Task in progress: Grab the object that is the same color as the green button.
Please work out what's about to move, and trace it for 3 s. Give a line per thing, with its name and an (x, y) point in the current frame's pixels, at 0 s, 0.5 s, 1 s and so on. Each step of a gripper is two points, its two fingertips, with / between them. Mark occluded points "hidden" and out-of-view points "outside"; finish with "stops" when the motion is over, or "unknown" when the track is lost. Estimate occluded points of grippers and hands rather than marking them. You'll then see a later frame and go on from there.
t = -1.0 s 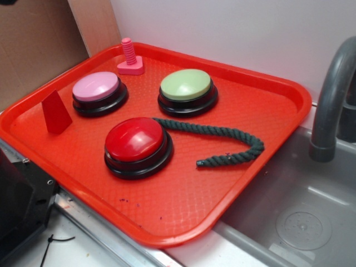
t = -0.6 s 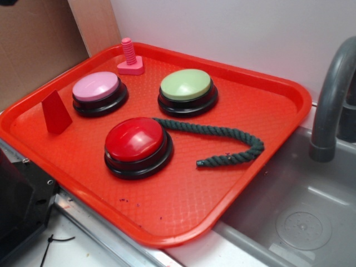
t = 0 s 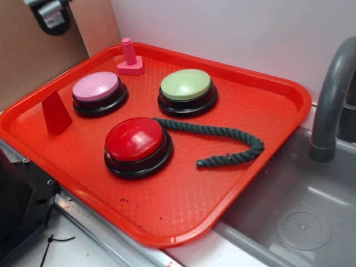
dark green rope: (219, 141) (219, 141) (219, 141) (219, 141) (220, 141) (217, 139) (209, 124)
robot's right gripper: (58, 3)/(71, 26) (164, 36)/(158, 66) (215, 77)/(200, 108) (239, 107)/(219, 139) (245, 122)/(229, 149) (243, 127)/(237, 139) (216, 119)/(215, 127)

